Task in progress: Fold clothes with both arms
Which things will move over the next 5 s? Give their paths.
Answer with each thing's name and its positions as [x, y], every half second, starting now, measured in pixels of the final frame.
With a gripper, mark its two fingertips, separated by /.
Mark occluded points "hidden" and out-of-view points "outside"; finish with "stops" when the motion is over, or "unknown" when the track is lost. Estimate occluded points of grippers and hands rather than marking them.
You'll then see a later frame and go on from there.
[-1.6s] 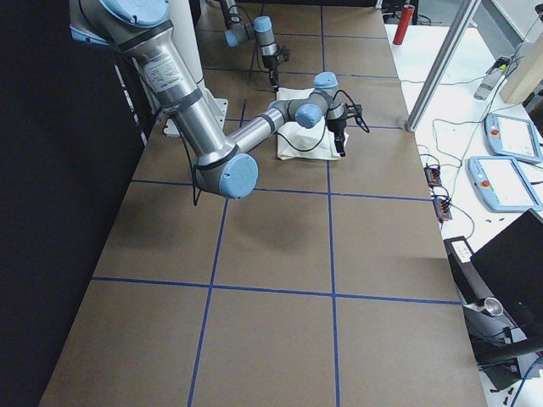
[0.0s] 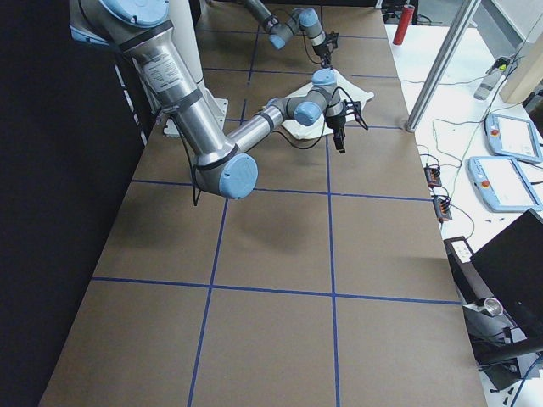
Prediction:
white cloth garment: [327, 104] [330, 104] [334, 104] [337, 103] [338, 103] [338, 103] [338, 103] [337, 105] [335, 109] [333, 112] [329, 117]
robot's left gripper: [333, 71]/[333, 72] [359, 76]/[359, 76] [370, 71]/[369, 74] [364, 58]/[360, 67] [359, 57]/[354, 65] stops
robot's right gripper: [343, 138]/[343, 153] [343, 137]/[343, 152] [342, 131]/[342, 146] [336, 117]/[333, 132] [327, 114]/[324, 124] [325, 119]/[323, 128] [323, 122]/[320, 130] [322, 123]/[320, 130] [321, 124]/[321, 125] [314, 130]/[314, 131] [298, 138]/[298, 139]

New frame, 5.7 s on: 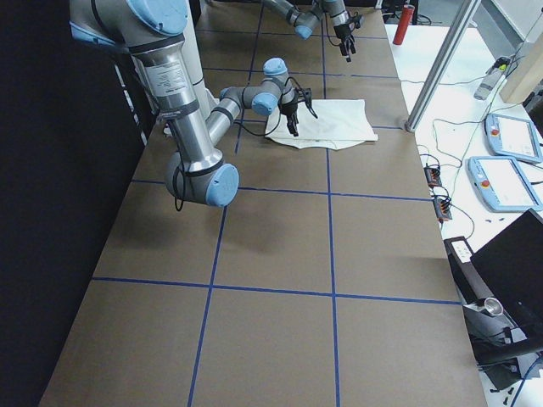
robot's left gripper: [352, 53]/[348, 61] [338, 44]/[333, 52] [327, 39]/[321, 46] [326, 39]/[321, 46] [326, 38]/[321, 45] [326, 38]/[321, 45] [326, 38]/[321, 45] [326, 38]/[321, 45] [326, 38]/[321, 45] [321, 39]/[317, 44] [298, 59]/[299, 61]
robot's right gripper: [297, 122]/[298, 134] [296, 108]/[298, 123] [282, 115]/[288, 124] [268, 124]/[274, 129] [266, 128]/[270, 132] [268, 130]/[269, 131] [270, 127]/[270, 127] [268, 137]/[268, 137] [264, 133]/[265, 138] [279, 108]/[280, 123] [288, 98]/[282, 116]

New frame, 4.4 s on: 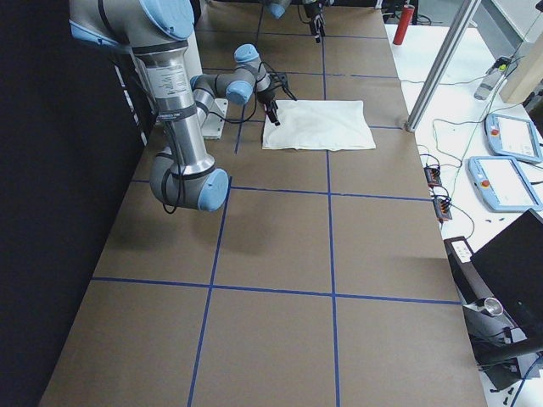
robot's left gripper: [324, 38]/[319, 44] [303, 53]/[303, 56] [278, 80]/[282, 81] [270, 96]/[274, 97] [269, 99]/[273, 101] [268, 101]/[272, 103] [267, 102]/[269, 104] [269, 103]/[269, 103] [271, 102]/[271, 102] stops
robot's right gripper: [276, 112]/[278, 126] [287, 98]/[282, 116] [289, 98]/[282, 116] [290, 98]/[282, 116] [291, 98]/[282, 116] [291, 99]/[282, 117] [290, 99]/[282, 117] [290, 103]/[281, 120] [276, 118]/[264, 131] [271, 130]/[261, 140] [276, 133]/[266, 142]

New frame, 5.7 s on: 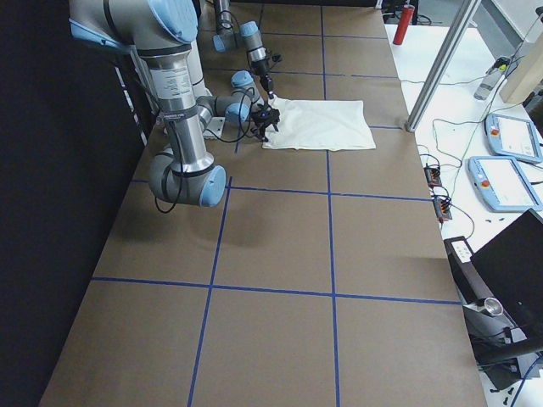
white cloth garment: [318, 125] [318, 124] [317, 122] [317, 121] [310, 121] [303, 121] [299, 122] [301, 123] [304, 124] [308, 126] [312, 128]
robot's left gripper: [272, 99]/[272, 99] [272, 99]/[272, 100] [272, 99]/[272, 100] [270, 91]/[271, 91] [262, 66]/[262, 66] [269, 69]/[269, 69] [289, 75]/[289, 75] [307, 83]/[307, 83] [313, 91]/[314, 92] [316, 97]/[316, 97] [317, 98]/[317, 98]
robot's right gripper: [277, 132]/[268, 141] [277, 132]/[269, 140] [274, 135]/[274, 135] [273, 120]/[273, 120] [261, 99]/[261, 100] [264, 105]/[264, 105] [280, 113]/[280, 113] [296, 119]/[296, 119] [308, 125]/[308, 126] [316, 132]/[316, 132] [323, 132]/[323, 133]

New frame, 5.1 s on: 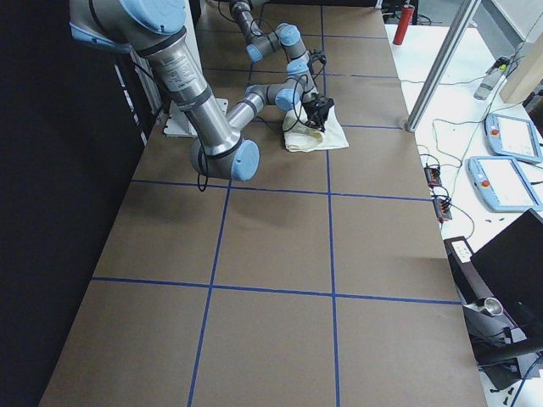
robot's left gripper: [317, 98]/[317, 98] [318, 100]/[318, 101] [320, 94]/[322, 100] [323, 85]/[323, 93] [323, 85]/[323, 92] [323, 85]/[323, 92] [323, 85]/[323, 92] [323, 84]/[323, 91] [323, 84]/[323, 91] [322, 84]/[323, 91] [318, 86]/[319, 93]
robot's right gripper: [324, 132]/[324, 133] [327, 135]/[326, 135] [335, 127]/[329, 135] [326, 116]/[318, 131] [326, 122]/[318, 136] [327, 128]/[320, 138] [326, 129]/[321, 136] [330, 131]/[330, 132] [340, 134]/[340, 134] [346, 133]/[343, 137] [357, 117]/[350, 130]

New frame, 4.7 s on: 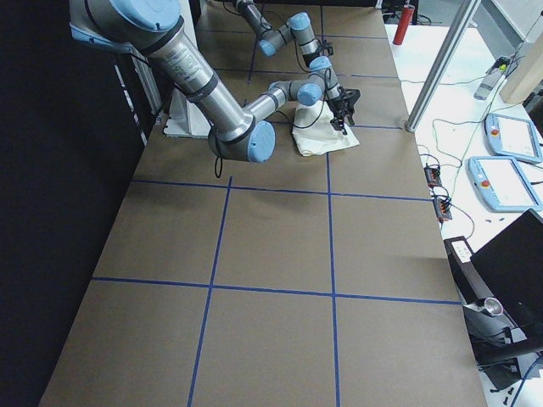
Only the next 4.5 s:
robot's left gripper: [322, 84]/[322, 91] [314, 89]/[315, 95] [305, 94]/[304, 96] [304, 98]/[302, 100] [308, 98]/[305, 99] [311, 97]/[308, 98] [311, 96]/[302, 99] [310, 101]/[300, 105] [309, 104]/[303, 107] [307, 105]/[307, 106]
robot's right gripper: [352, 127]/[346, 135] [357, 113]/[351, 127] [355, 112]/[350, 127] [355, 113]/[349, 128] stops

